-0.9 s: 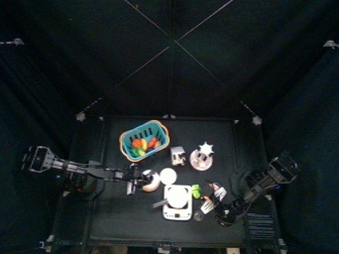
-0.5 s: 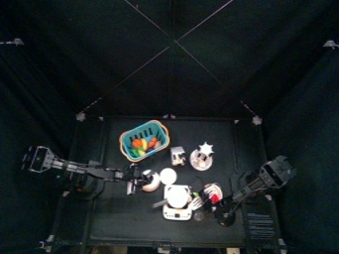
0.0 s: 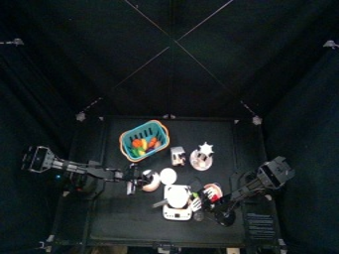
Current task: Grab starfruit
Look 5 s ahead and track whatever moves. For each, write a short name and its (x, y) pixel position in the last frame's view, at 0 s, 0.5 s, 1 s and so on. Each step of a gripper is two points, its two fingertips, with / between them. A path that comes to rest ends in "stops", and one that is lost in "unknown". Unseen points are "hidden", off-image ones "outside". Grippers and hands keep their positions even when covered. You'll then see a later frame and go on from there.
green toy starfruit: (196, 191) (196, 191) (196, 191) (196, 191) (198, 189) (198, 188) (198, 187) (196, 186) (194, 184) hidden (199, 194)
robot's right gripper: (189, 197)/(197, 190) (191, 195)/(199, 187) (191, 194)/(200, 186) (192, 191)/(201, 184) (191, 189)/(201, 183) (192, 189)/(201, 183) (192, 188)/(200, 182) (188, 186)/(196, 179) (188, 184)/(195, 179) (190, 182)/(195, 178) (192, 197)/(200, 188)

